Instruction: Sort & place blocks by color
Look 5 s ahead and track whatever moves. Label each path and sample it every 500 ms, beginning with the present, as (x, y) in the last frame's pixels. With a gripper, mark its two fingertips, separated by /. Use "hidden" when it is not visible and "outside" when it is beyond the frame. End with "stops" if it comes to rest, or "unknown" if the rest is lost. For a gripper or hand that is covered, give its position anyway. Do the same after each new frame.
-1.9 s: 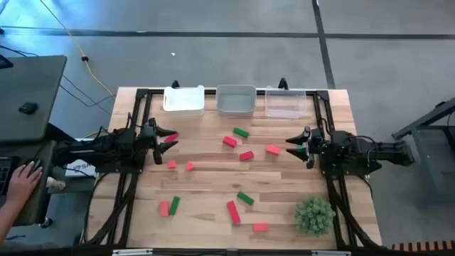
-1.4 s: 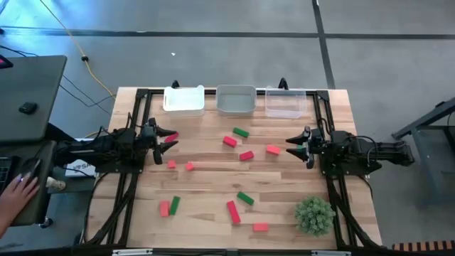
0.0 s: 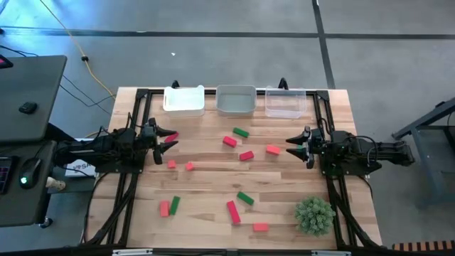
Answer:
robot's right gripper: (285, 150)/(285, 141) (285, 150)/(285, 141) (285, 150)/(285, 141) (285, 150)/(285, 141) (285, 150)/(285, 141) (285, 150)/(285, 141) (285, 144)/(286, 138) (297, 125)/(296, 119) (296, 119)/(297, 112) (278, 139)/(283, 131) (272, 149)/(276, 141)

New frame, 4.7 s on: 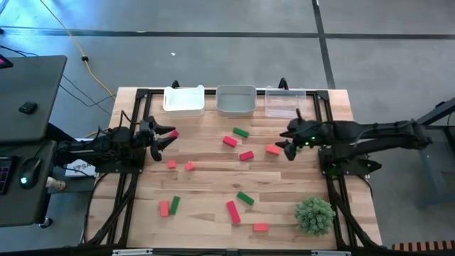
salmon pink block: (273, 149) (273, 149) (273, 149) (273, 149) (273, 149) (272, 150) (264, 146) hidden hidden (282, 89) (283, 93)
robot's right gripper: (275, 144)/(279, 136) (271, 152)/(276, 144) (273, 154)/(276, 145) (274, 155)/(277, 147) (274, 157)/(277, 148) (274, 156)/(276, 152) (264, 153)/(267, 150) (256, 129)/(259, 125) (270, 101)/(273, 96) (284, 92)/(288, 89) (281, 103)/(284, 100)

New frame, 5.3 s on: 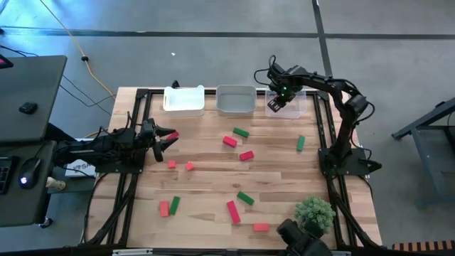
robot's left gripper: (176, 131)/(178, 138) (175, 127)/(176, 132) (174, 125)/(175, 130) (174, 125)/(175, 130) (174, 125)/(175, 130) (174, 125)/(174, 130) (171, 120)/(174, 127) (174, 126)/(178, 132) (172, 127)/(178, 132) (169, 127)/(175, 131) (168, 131)/(174, 135)
robot's right gripper: (281, 106)/(284, 103) (282, 105)/(285, 102) (282, 103)/(285, 101) (282, 105)/(286, 103) (282, 106)/(287, 103) (282, 102)/(289, 98) (277, 93)/(284, 89) (263, 86)/(270, 81) (255, 87)/(261, 81) stops

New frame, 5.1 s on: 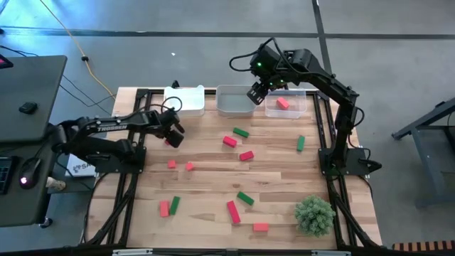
crimson red block: (171, 137) (171, 137) (172, 136) (175, 133) (184, 120) (189, 97) (185, 72) (189, 77) (188, 86) (188, 92) (188, 99)
robot's left gripper: (167, 132)/(173, 136) (166, 135)/(172, 139) (168, 137)/(172, 140) (172, 138)/(175, 140) (184, 122)/(186, 124) (191, 96)/(193, 99) (183, 71)/(187, 74) (187, 78)/(190, 81) (187, 90)/(189, 92) (185, 97)/(188, 98) (186, 102)/(189, 103)
robot's right gripper: (255, 90)/(262, 83) (255, 90)/(262, 83) (256, 89)/(262, 82) (256, 89)/(262, 82) (255, 88)/(262, 81) (254, 85)/(261, 78) (248, 79)/(254, 72) stops

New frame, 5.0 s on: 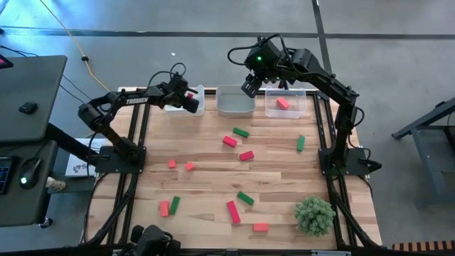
robot's left gripper: (186, 102)/(189, 103) (185, 102)/(189, 104) (186, 96)/(191, 98) (189, 84)/(194, 87) (188, 88)/(192, 91) (192, 94)/(195, 98) stops
robot's right gripper: (247, 78)/(253, 71) (247, 78)/(253, 71) (248, 80)/(254, 72) (249, 90)/(255, 84) (253, 100)/(259, 94) (245, 113)/(251, 105) (240, 121)/(246, 112) (238, 127)/(243, 119) (248, 133)/(252, 125) (244, 135)/(248, 127) (245, 140)/(249, 132)

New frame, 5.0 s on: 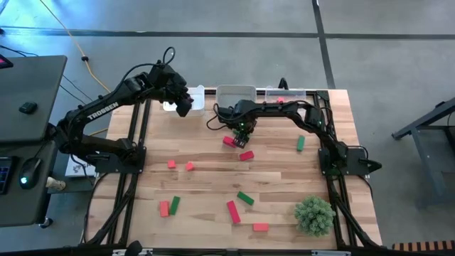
green block: (241, 132) (241, 132) (239, 133) (237, 131) (229, 119) (228, 95) (230, 85) (231, 95) (234, 101) (235, 103) (236, 104)
robot's right gripper: (245, 140)/(249, 132) (244, 140)/(248, 133) (244, 138)/(245, 135) (243, 137)/(245, 134) (236, 126)/(237, 123) (233, 101)/(235, 98) (235, 90)/(237, 87) (235, 103)/(237, 100) (239, 107)/(240, 105) stops

